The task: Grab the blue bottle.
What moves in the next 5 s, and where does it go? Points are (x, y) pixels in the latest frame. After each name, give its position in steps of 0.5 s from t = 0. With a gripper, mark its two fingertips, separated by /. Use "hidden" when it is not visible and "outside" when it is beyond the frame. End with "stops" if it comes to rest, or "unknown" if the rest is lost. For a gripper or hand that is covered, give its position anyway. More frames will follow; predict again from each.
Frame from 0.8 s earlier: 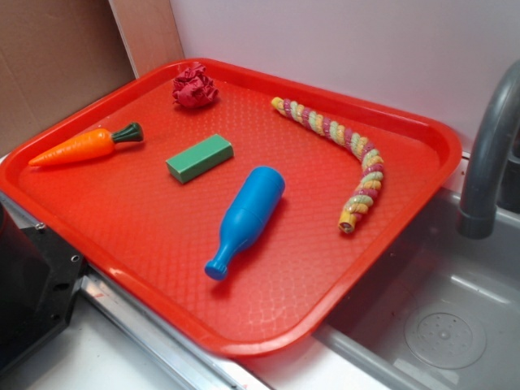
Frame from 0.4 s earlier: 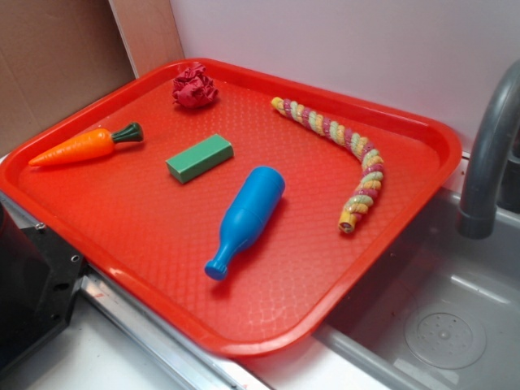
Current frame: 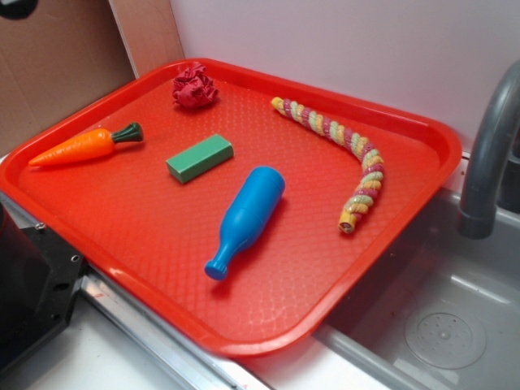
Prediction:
blue plastic bottle: (248, 216) (248, 216) (248, 216) (248, 216) (248, 216) (248, 216) (248, 216) (248, 216) (251, 216) (252, 217) (234, 216)
robot's right gripper: outside outside outside (130, 60)/(191, 78) (140, 81)/(199, 104) (174, 39)/(237, 49) (187, 135)/(240, 159) (207, 153)/(259, 172) (259, 164)/(317, 181) (266, 167)/(324, 188) (265, 203)/(311, 228)

